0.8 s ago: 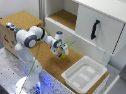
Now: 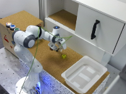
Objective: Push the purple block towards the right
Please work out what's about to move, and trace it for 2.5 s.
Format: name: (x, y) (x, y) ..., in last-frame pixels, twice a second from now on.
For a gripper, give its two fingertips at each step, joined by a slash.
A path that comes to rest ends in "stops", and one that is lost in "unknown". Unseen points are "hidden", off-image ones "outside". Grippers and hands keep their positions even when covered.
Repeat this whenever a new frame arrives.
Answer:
gripper: (61, 48)/(61, 48) (56, 44)/(52, 41) (49, 42)/(44, 39) (48, 43)/(44, 40) (48, 43)/(47, 42) (50, 45)/(50, 45)

